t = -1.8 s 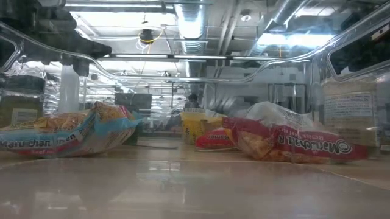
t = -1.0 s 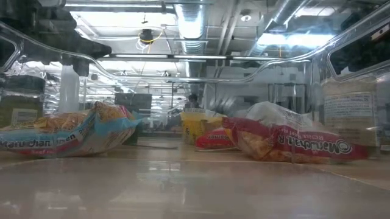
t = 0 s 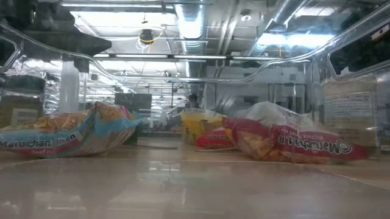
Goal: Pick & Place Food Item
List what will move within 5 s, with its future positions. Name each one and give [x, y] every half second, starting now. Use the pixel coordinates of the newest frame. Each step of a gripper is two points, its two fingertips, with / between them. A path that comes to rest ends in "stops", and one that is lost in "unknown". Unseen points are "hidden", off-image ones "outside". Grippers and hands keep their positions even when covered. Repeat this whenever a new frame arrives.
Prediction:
robot's left gripper: [111, 45]/[111, 45] [107, 17]/[107, 17] outside outside [127, 33]/[127, 33] [140, 57]/[140, 57] [133, 53]/[133, 53] [128, 65]/[128, 65] [122, 76]/[122, 76] [129, 80]/[126, 80] [140, 79]/[133, 79]

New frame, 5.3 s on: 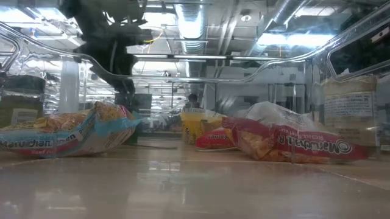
robot's left gripper: [134, 93]/[127, 94] [132, 103]/[125, 104] [134, 97]/[127, 97] [135, 96]/[129, 96] [135, 105]/[129, 106] [135, 105]/[128, 106] [133, 106]/[124, 108] [132, 119]/[122, 121] [131, 123]/[122, 125] [131, 118]/[124, 120] [130, 119]/[125, 120]

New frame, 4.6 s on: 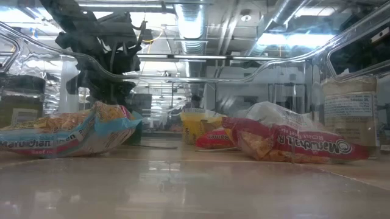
small dark green box: [132, 127] [132, 127] [133, 124] [141, 112] [147, 71] [151, 22] [151, 57] [154, 83] [162, 94] [172, 97] [171, 101]
robot's left gripper: [131, 118]/[124, 120] [130, 119]/[125, 120] [132, 117]/[127, 119] [140, 111]/[136, 112] [150, 46]/[149, 45] [148, 21]/[148, 19] [150, 53]/[152, 53] [156, 80]/[159, 80] [166, 84]/[168, 85] [175, 90]/[177, 91] [170, 97]/[172, 96]

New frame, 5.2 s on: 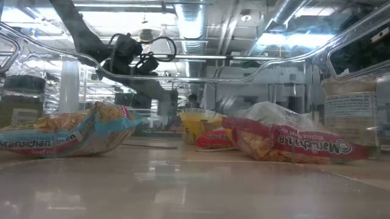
small dark green box: [168, 103] [169, 116] [170, 120] [170, 121] [169, 123] stops
robot's left gripper: [170, 98]/[171, 97] [172, 111]/[174, 111] [173, 111]/[174, 111] [172, 113]/[174, 113] [172, 113]/[174, 113] [172, 113]/[174, 112] [170, 100]/[172, 99] [162, 71]/[163, 68] [144, 54]/[141, 47] [124, 56]/[118, 47] [121, 65]/[115, 57]

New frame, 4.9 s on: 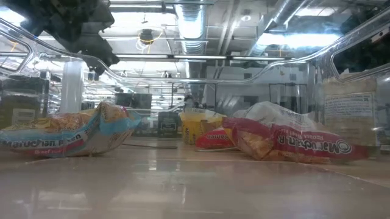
robot's left gripper: [118, 62]/[112, 54] [120, 65]/[115, 58] [113, 54]/[106, 47] [96, 60]/[87, 53] [81, 67]/[72, 58] [87, 30]/[77, 17] [66, 0]/outside [25, 44]/[25, 44] [21, 52]/[21, 52] [46, 22]/[46, 22] outside

